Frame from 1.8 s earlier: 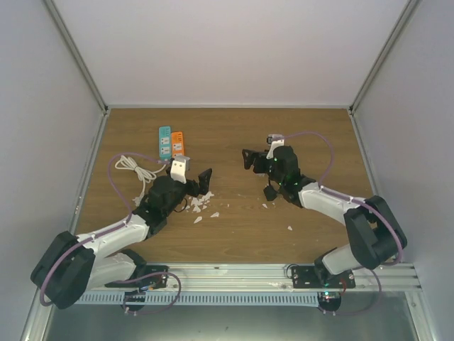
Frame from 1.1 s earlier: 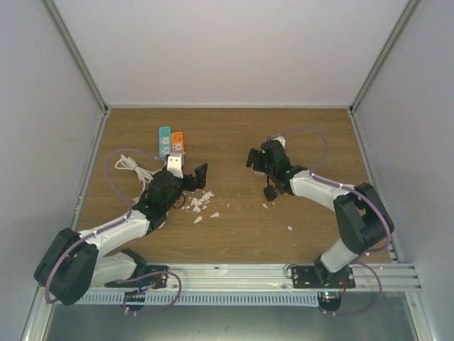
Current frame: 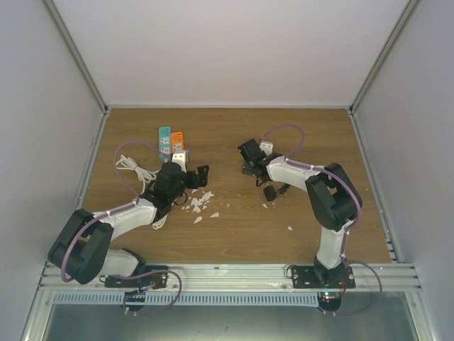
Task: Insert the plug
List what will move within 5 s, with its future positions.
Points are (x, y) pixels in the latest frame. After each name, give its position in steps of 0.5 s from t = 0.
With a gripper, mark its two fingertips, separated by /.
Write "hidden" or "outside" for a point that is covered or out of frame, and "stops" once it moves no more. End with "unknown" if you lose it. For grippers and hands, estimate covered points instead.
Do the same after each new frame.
pink plug adapter: hidden hidden hidden hidden (235, 163) (228, 165) (219, 167) (215, 171) hidden (204, 181) (211, 184)
robot's left gripper: (185, 166)/(207, 166) (169, 166)/(192, 159) (173, 172)/(196, 166) (176, 173)/(198, 167) (187, 170)/(208, 167) (200, 166)/(218, 167) (204, 166)/(217, 167) (212, 165)/(214, 165) (207, 165)/(218, 166) stops
robot's right gripper: (250, 165)/(268, 169) (251, 167)/(266, 170) (249, 168)/(266, 171) (251, 168)/(264, 171) (240, 171)/(249, 171) (222, 167)/(230, 164) (214, 173)/(222, 168) (208, 177)/(216, 171) (207, 177)/(215, 170) (201, 185)/(208, 176) (213, 177)/(219, 168)

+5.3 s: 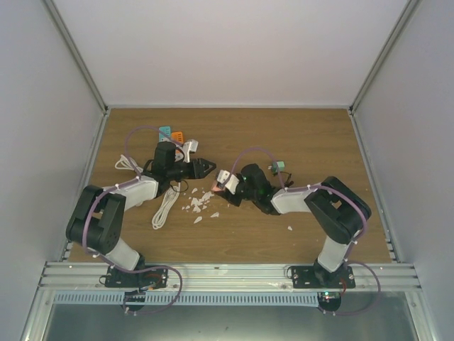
pink plug adapter: (217, 187) (219, 183) (223, 179) (226, 177) (228, 178) (207, 166) (191, 153) (193, 139) hidden hidden hidden
robot's left gripper: (209, 167)/(216, 166) (215, 170)/(221, 170) (221, 172)/(227, 173) (222, 173)/(229, 174) (226, 174)/(229, 175) (201, 163)/(207, 164) (185, 158)/(191, 158) (183, 140)/(189, 139) (165, 134)/(171, 133) (167, 142)/(174, 142) (168, 142)/(174, 142)
robot's right gripper: (215, 192)/(219, 182) (218, 185)/(223, 175) (221, 182)/(227, 172) (223, 179)/(228, 169) (222, 181)/(230, 167) (224, 177)/(243, 158) (216, 179)/(233, 161) (214, 178)/(231, 160) (213, 181)/(229, 162) stops

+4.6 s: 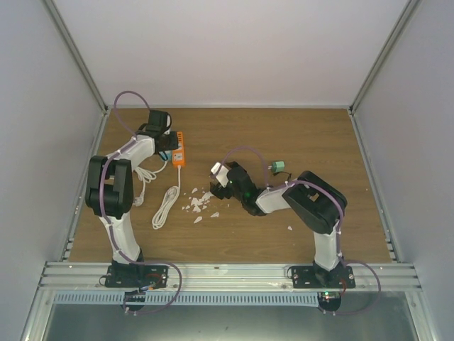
robot's left gripper: (168, 143)/(174, 142) (168, 142)/(174, 141) (171, 141)/(177, 140) (170, 141)/(176, 141) (171, 142)/(178, 142) (172, 141)/(178, 141) (172, 142)/(178, 142) (171, 144)/(181, 144) (164, 140)/(187, 140) (178, 142)/(202, 144) (200, 127)/(222, 138)
robot's right gripper: (211, 183)/(227, 164) (212, 183)/(227, 164) (212, 183)/(227, 164) (211, 182)/(226, 164) (211, 183)/(226, 164) (211, 183)/(226, 164) (211, 183)/(226, 164) (211, 183)/(226, 164) (212, 185)/(227, 166) (233, 152)/(254, 148) (255, 139)/(279, 143)

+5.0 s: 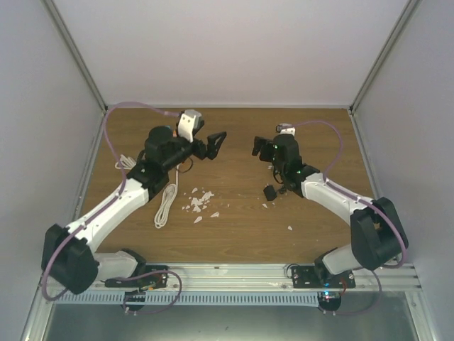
robot's left gripper: (204, 123)/(226, 134) (219, 141)/(236, 153) (229, 143)/(246, 155) (230, 142)/(247, 155) (228, 142)/(246, 156) (227, 141)/(245, 155) (226, 141)/(245, 154) (227, 144)/(245, 157) (224, 142)/(243, 155) (194, 138)/(216, 145) (187, 136)/(209, 140)
robot's right gripper: (256, 138)/(280, 143) (268, 150)/(291, 159) (272, 150)/(295, 162) (274, 151)/(295, 164) (273, 157)/(292, 168) (270, 160)/(289, 168) (270, 162)/(287, 168) (271, 161)/(281, 165) (258, 161)/(269, 162) (222, 169)/(233, 165) (212, 177)/(221, 171)

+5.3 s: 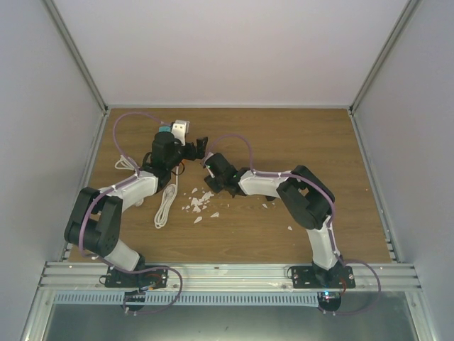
green plug adapter: hidden hidden hidden hidden hidden (219, 175) hidden hidden hidden (226, 162) (227, 160)
robot's left gripper: (185, 135)/(207, 139) (185, 136)/(207, 139) (185, 137)/(207, 141) (183, 137)/(205, 140) (180, 136)/(201, 138) (180, 136)/(201, 138) (180, 136)/(201, 138) (180, 136)/(201, 138) (190, 141)/(206, 143) (204, 146)/(212, 147) (216, 147)/(222, 152)
robot's right gripper: (209, 180)/(219, 171) (209, 181)/(224, 171) (213, 177)/(225, 172) (215, 178)/(221, 175) (208, 179)/(213, 177) (206, 172)/(225, 167) (209, 181)/(228, 170) (215, 174)/(223, 170) (223, 176)/(231, 172) (224, 165)/(234, 161) (223, 162)/(233, 157)

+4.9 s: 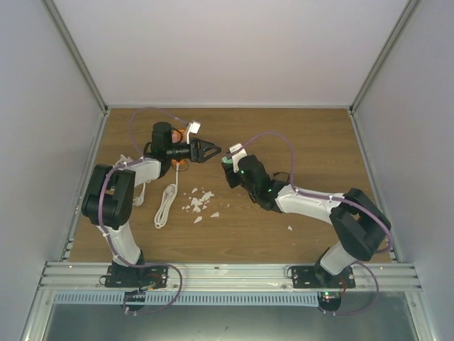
green plug adapter: (227, 161) (228, 159) (229, 159) (229, 160) (218, 156) (182, 143) hidden hidden hidden hidden hidden
robot's left gripper: (214, 146)/(220, 150) (223, 150)/(228, 156) (227, 153)/(230, 157) (228, 154)/(230, 157) (223, 155)/(225, 157) (174, 140)/(180, 140) (157, 142)/(164, 140) (158, 144)/(164, 143) (156, 136)/(162, 134) (156, 134)/(162, 133) (150, 131)/(156, 129)
robot's right gripper: (223, 164)/(233, 159) (223, 161)/(233, 156) (223, 161)/(233, 156) (225, 161)/(234, 156) (219, 164)/(242, 153) (219, 164)/(243, 153) (217, 165)/(241, 154) (216, 165)/(239, 154) (215, 167)/(238, 157) (211, 170)/(234, 159) (210, 169)/(232, 158)

